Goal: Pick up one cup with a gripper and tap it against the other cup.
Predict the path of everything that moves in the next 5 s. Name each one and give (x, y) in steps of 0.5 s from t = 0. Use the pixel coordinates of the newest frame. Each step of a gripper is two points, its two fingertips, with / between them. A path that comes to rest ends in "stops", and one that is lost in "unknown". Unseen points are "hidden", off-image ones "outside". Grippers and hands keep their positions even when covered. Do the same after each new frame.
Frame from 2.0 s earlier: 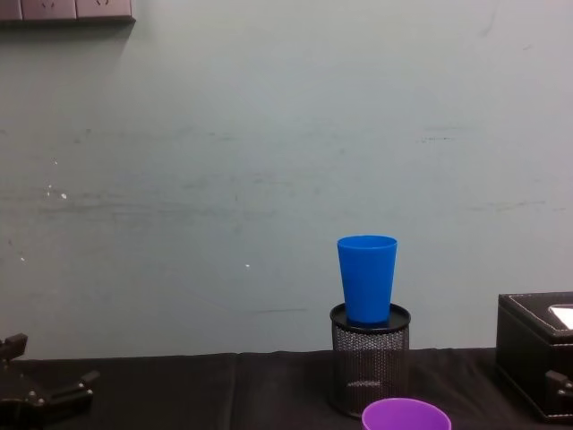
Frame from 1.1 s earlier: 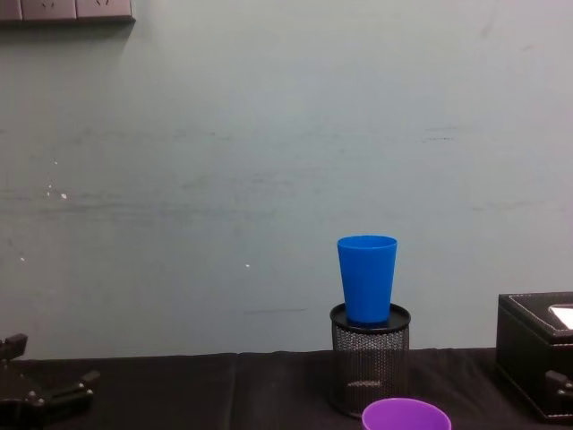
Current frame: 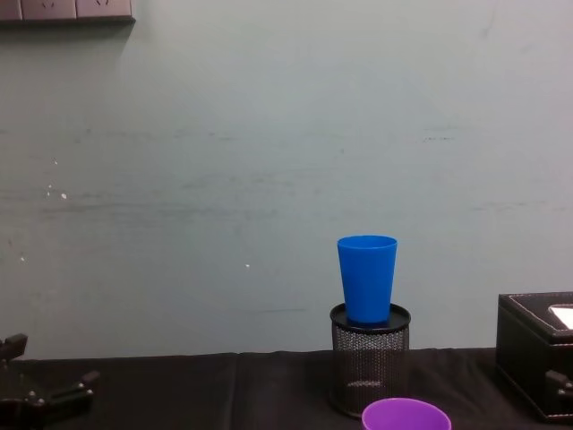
purple plastic cup: (406, 421) (406, 421) (406, 421) (406, 421) (406, 421) (406, 421) (406, 421) (405, 390) (404, 359) (401, 332) (399, 321)
robot's right gripper: (552, 380)/outside (560, 358)/outside outside/(551, 408) outside/(473, 428) outside/(442, 413) outside/(418, 413) outside/(412, 411) outside/(406, 417) (364, 369)/(402, 336) (359, 303)/(397, 277) (358, 298)/(396, 273)

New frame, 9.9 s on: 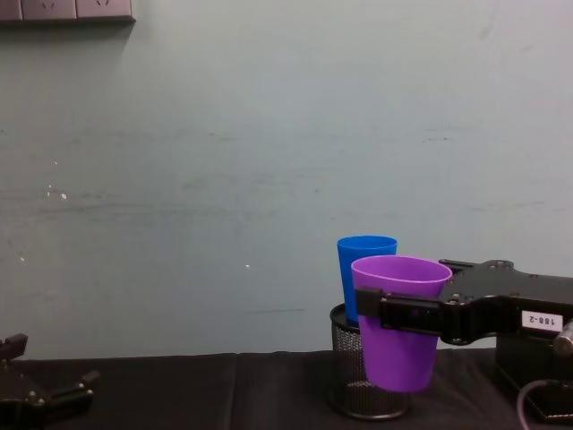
purple plastic cup: (399, 322) (399, 322) (399, 322) (399, 322) (399, 322) (400, 321) (393, 311) (383, 301) (375, 294) (374, 290) (376, 280)
robot's right gripper: (358, 299)/(397, 274) (358, 299)/(397, 274) (358, 299)/(397, 274) (358, 299)/(397, 274) (358, 299)/(397, 274) (361, 304)/(399, 282) (357, 289)/(391, 270) (349, 281)/(382, 264) (343, 275)/(377, 261) (342, 269)/(375, 255) (345, 262)/(378, 249)

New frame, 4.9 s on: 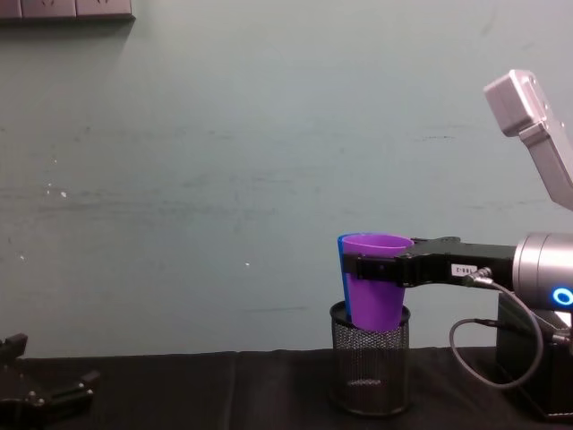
purple plastic cup: (377, 281) (374, 276) (372, 261) stops
robot's right gripper: (345, 261)/(379, 248) (343, 257)/(377, 244) (341, 241)/(374, 230) stops

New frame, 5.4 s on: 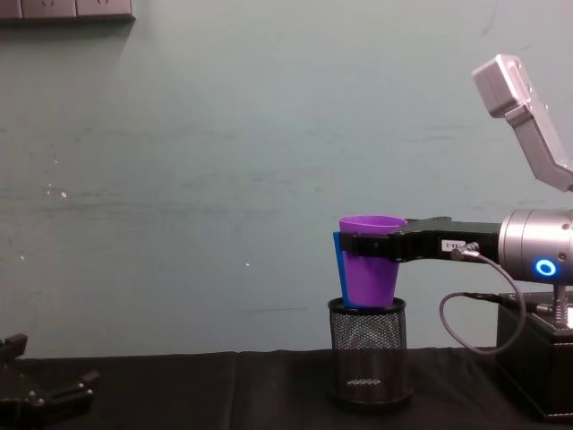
purple plastic cup: (372, 261) (372, 261) (372, 261) (372, 260) (372, 262) (373, 275) (375, 285) (396, 344) (402, 374) (404, 394) (405, 414)
robot's right gripper: (342, 241)/(374, 229) (342, 241)/(374, 229) (342, 241)/(374, 229) (342, 241)/(374, 229) (342, 239)/(374, 227) (342, 257)/(375, 243) (341, 257)/(376, 240) (355, 319)/(392, 293) (364, 397)/(402, 364) outside/(402, 396) outside/(405, 411)

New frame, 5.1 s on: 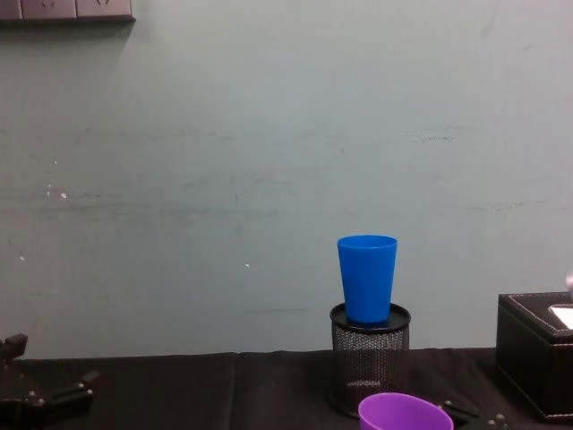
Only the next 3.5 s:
robot's right gripper: outside/(405, 413) outside/(409, 411) (359, 419)/(416, 372) (423, 341)/(491, 310) (479, 395)/(553, 366) stops

